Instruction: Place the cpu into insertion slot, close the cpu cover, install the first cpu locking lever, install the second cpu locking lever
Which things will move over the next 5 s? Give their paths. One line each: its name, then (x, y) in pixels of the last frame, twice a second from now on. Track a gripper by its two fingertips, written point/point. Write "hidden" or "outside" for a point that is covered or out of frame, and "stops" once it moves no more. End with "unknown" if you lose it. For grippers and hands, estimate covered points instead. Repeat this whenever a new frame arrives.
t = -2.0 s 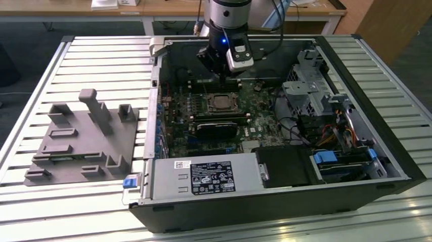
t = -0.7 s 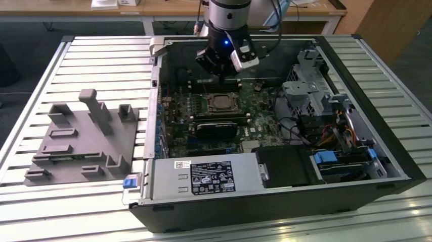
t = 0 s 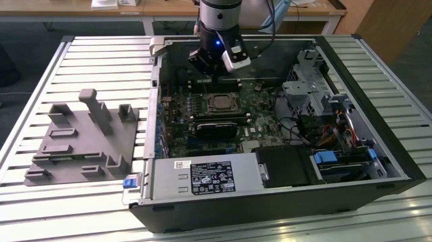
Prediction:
gripper: (215, 88)/(215, 88) (211, 88)/(211, 88) (208, 89)/(207, 89) (205, 89)/(204, 89) (202, 89)/(202, 89) (200, 88)/(199, 88) (198, 86)/(198, 86) (198, 84)/(197, 84) (198, 83)/(198, 83) (202, 82)/(201, 82) (209, 82)/(208, 82)

